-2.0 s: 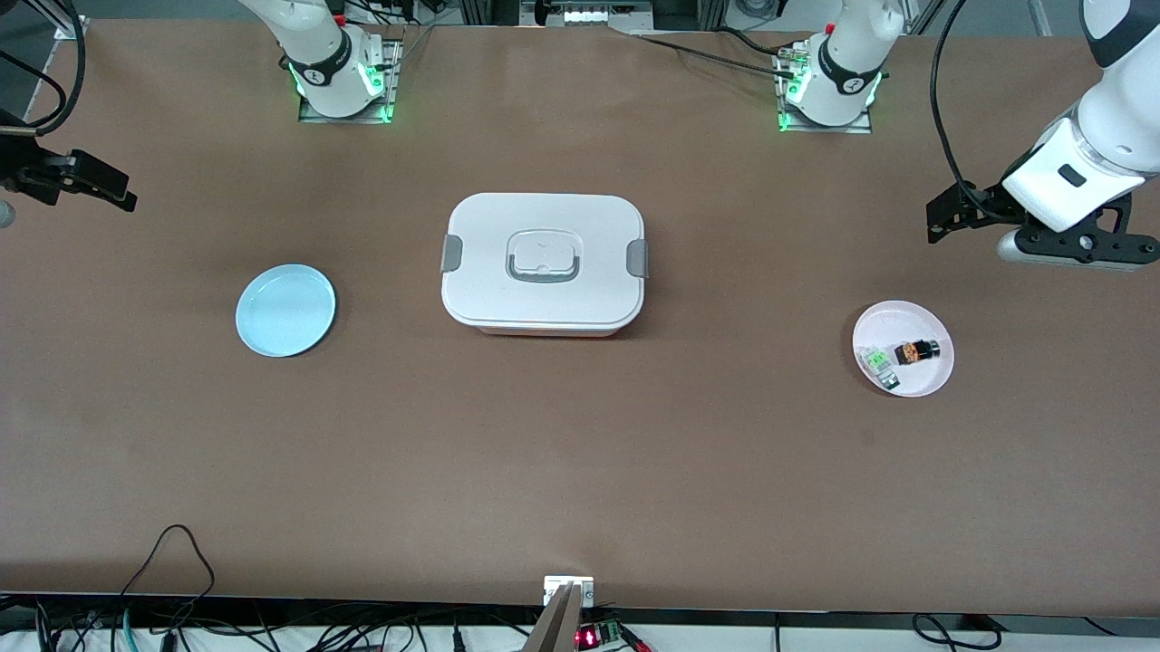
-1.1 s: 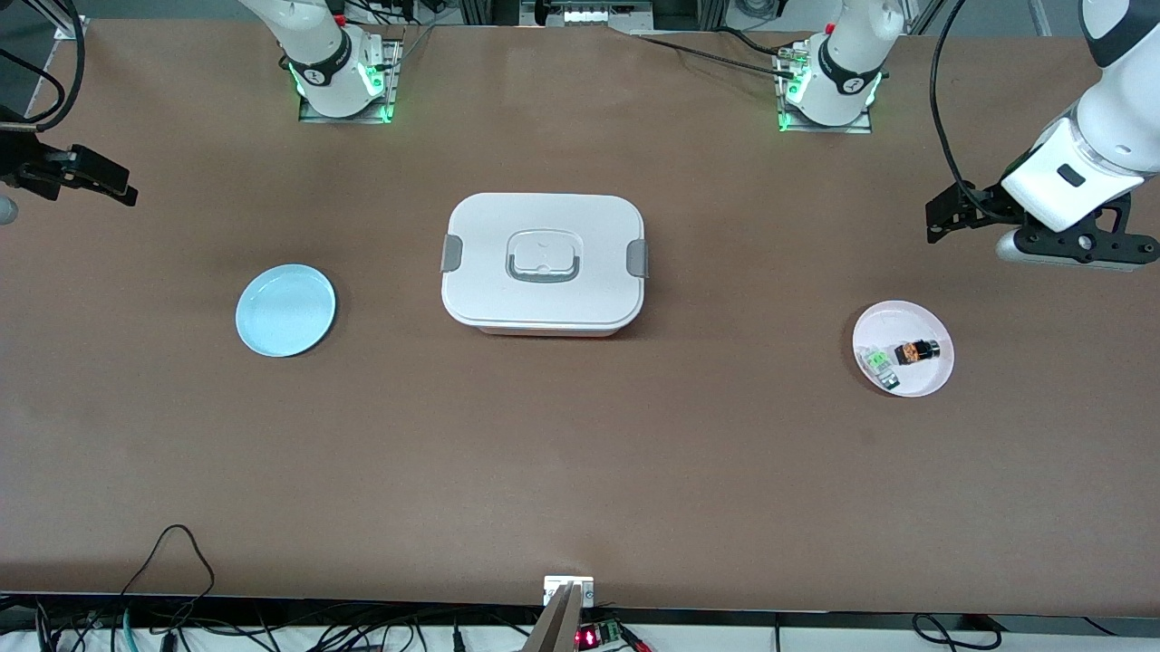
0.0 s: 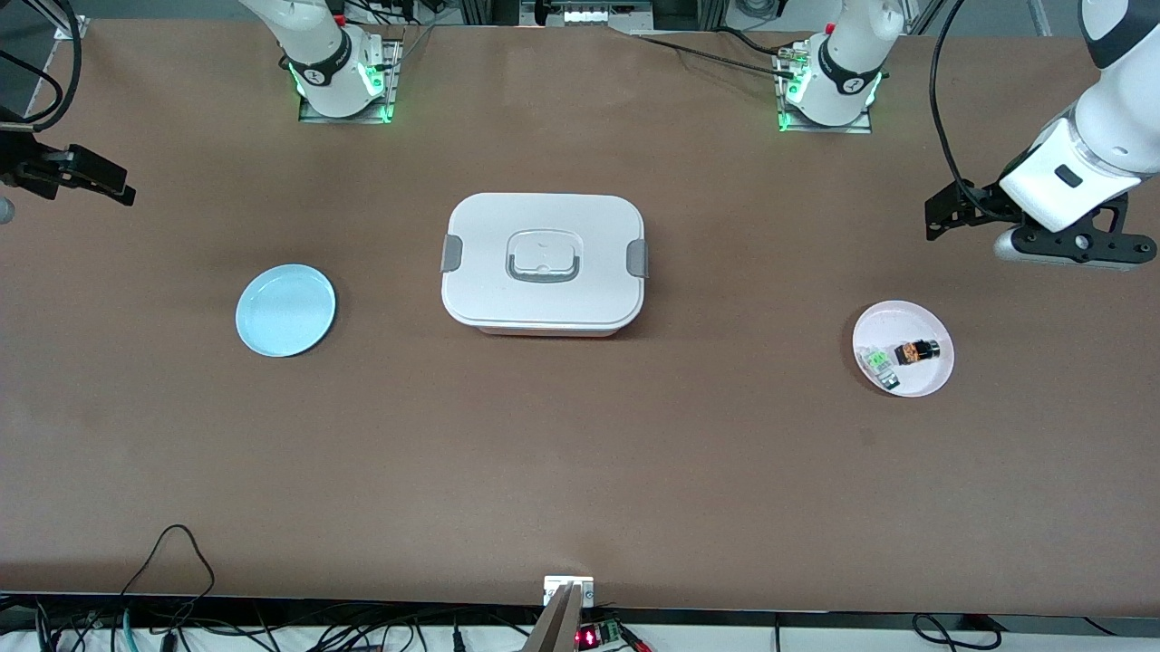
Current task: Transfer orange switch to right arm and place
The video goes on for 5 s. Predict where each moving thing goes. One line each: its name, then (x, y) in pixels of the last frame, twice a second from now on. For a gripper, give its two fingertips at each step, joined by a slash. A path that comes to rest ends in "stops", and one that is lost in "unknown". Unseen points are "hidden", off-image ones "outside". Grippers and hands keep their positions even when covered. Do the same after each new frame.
robot's left gripper: (930, 234)/(1002, 241) (914, 208)/(979, 230) (924, 261)/(978, 299) (924, 288)/(983, 313) (920, 328)/(978, 347) (925, 358)/(979, 364) (909, 359)/(958, 360) (899, 360)/(946, 359) (895, 358)/(941, 355) (896, 357)/(931, 354) (914, 349)/(953, 349)
robot's right gripper: (60, 192)/(130, 198) (59, 192)/(130, 198) (59, 192)/(130, 198) (72, 203)/(141, 209) (103, 231)/(170, 235) (135, 244)/(200, 246) (155, 247)/(218, 246) (165, 249)/(226, 247) (167, 248)/(227, 247) (178, 235)/(237, 232) (207, 228)/(263, 223)

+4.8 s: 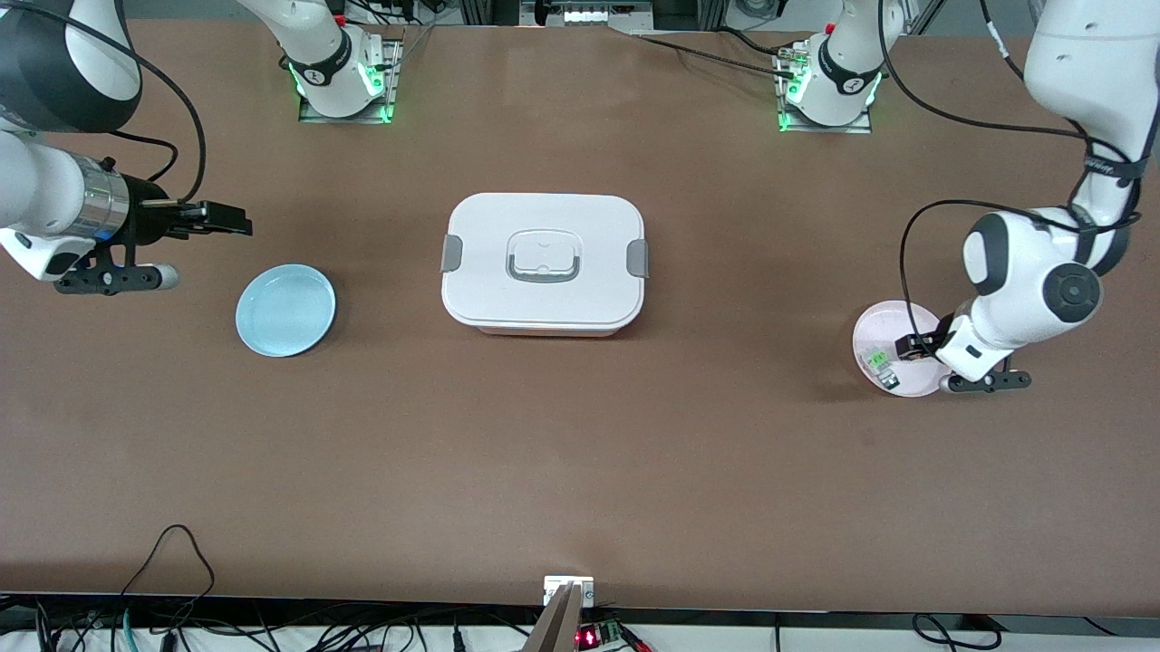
orange and black switch: (917, 346) (926, 341) (803, 324) (717, 281) (628, 256) (583, 247) (538, 238) stops
robot's left gripper: (901, 354)/(937, 351) (911, 349)/(950, 358) (792, 319)/(818, 345) (712, 256)/(713, 300) (620, 228)/(614, 278) (534, 210)/(534, 262) stops
robot's right gripper: (189, 231)/(247, 228) (254, 228)/(306, 219) (343, 227)/(379, 215) (417, 231)/(444, 229) (480, 232)/(494, 241) (503, 228)/(515, 245) (507, 229)/(521, 251) (516, 220)/(530, 247) (526, 217)/(537, 245) (527, 217)/(537, 243) (538, 219)/(545, 243)

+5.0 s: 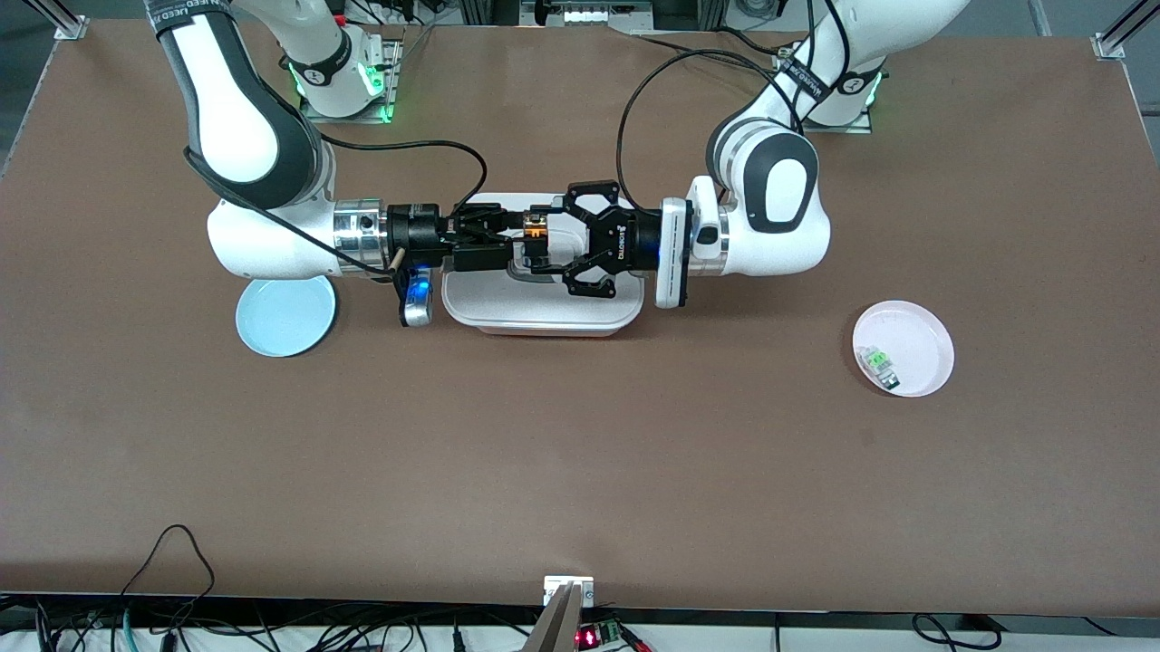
orange and black switch: (535, 239) (536, 239) (536, 240) (536, 241) (533, 240) (511, 238) (447, 258) (368, 287) (305, 295) (247, 304) (254, 307)
robot's left gripper: (530, 214)/(531, 266) (530, 214)/(531, 267) (531, 215)/(532, 268) (538, 209)/(539, 279) (573, 218)/(571, 288) (681, 233)/(677, 298) (753, 233)/(758, 287) (814, 235)/(843, 281) (860, 247)/(912, 282) (909, 238)/(981, 257) (935, 233)/(1009, 244)
robot's right gripper: (537, 220)/(544, 244) (544, 221)/(549, 237) (546, 225)/(550, 235) (546, 226)/(550, 236) (545, 227)/(549, 234) (515, 228)/(528, 229) (451, 255)/(468, 251) (357, 287)/(377, 273) (287, 301)/(301, 279) (229, 313)/(239, 290) (241, 321)/(247, 299)

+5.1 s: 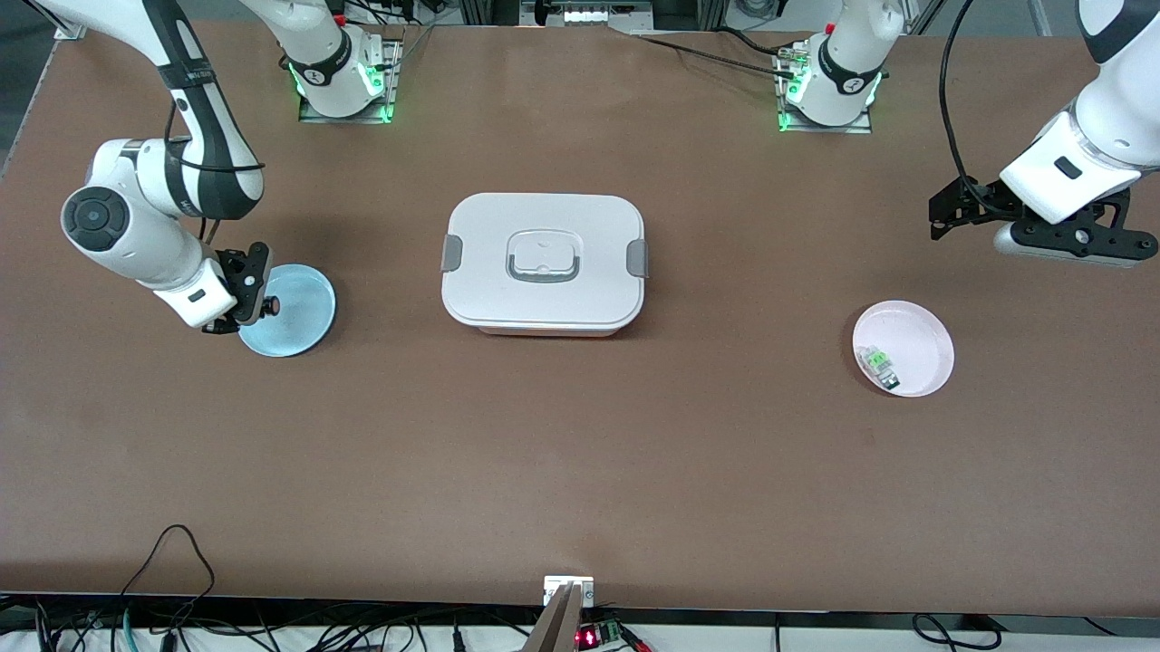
orange and black switch: (259, 306) (280, 301) stops
robot's right gripper: (247, 319)/(253, 297) (270, 313)/(275, 293) (278, 316)/(283, 296) (277, 317)/(282, 298) (268, 325)/(280, 287) (259, 342)/(288, 297) (207, 340)/(257, 297) (232, 299)/(290, 284) (175, 214)/(249, 217) (42, 213)/(118, 226) (38, 212)/(114, 223)

